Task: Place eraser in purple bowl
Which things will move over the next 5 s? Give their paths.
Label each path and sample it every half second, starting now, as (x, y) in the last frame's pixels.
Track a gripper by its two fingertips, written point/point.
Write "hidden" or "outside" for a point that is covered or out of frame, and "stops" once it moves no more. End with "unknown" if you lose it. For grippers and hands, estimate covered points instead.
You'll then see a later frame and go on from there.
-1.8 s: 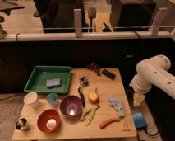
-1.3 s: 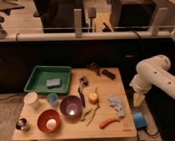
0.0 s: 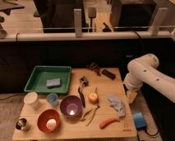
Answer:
robot's right gripper: (128, 100)/(123, 82) (122, 98)/(117, 80) (118, 97)/(113, 79) (116, 95)/(111, 78) (114, 94)/(109, 77) (112, 93)/(107, 77) (110, 91)/(105, 76) (108, 91)/(102, 76) (105, 91)/(99, 77) (106, 87)/(102, 73) (110, 84)/(107, 70)

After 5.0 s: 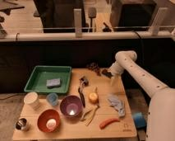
black eraser: (109, 74) (109, 74) (109, 74) (108, 74) (108, 74) (108, 74) (108, 74) (107, 74) (105, 74) (104, 74) (103, 74)
robot's right gripper: (110, 84)/(107, 70) (108, 83)/(106, 69) (107, 83)/(107, 69) (107, 81)/(109, 68) (108, 79)/(110, 70) (109, 77)/(110, 73) (109, 78)/(110, 73) (110, 75)/(110, 74) (109, 75)/(109, 74) (107, 74)/(107, 73) (105, 74)/(105, 73)

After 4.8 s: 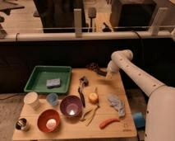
black eraser: (104, 74) (102, 76) (100, 78) (99, 80) (97, 82) (96, 84) (95, 86) (97, 90) (102, 93) (104, 93) (104, 93)
robot's right gripper: (106, 74)/(106, 73) (104, 75)/(104, 74) (100, 77)/(100, 76) (98, 79)/(98, 78) (98, 83)/(96, 78) (99, 86)/(96, 79) (100, 90)/(95, 80) (100, 92)/(94, 80) (98, 91)/(93, 81) (99, 92)/(94, 82) (102, 94)/(96, 80)

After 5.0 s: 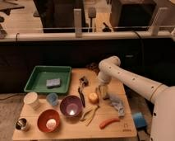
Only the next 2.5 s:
black eraser: (104, 93) (104, 92) (103, 91) (102, 90) (100, 87) (98, 84)
robot's right gripper: (102, 94)/(96, 80) (103, 96)/(100, 82) (102, 98)/(103, 84) (102, 96)/(103, 87) (103, 91)/(103, 90) (102, 85)/(102, 84)

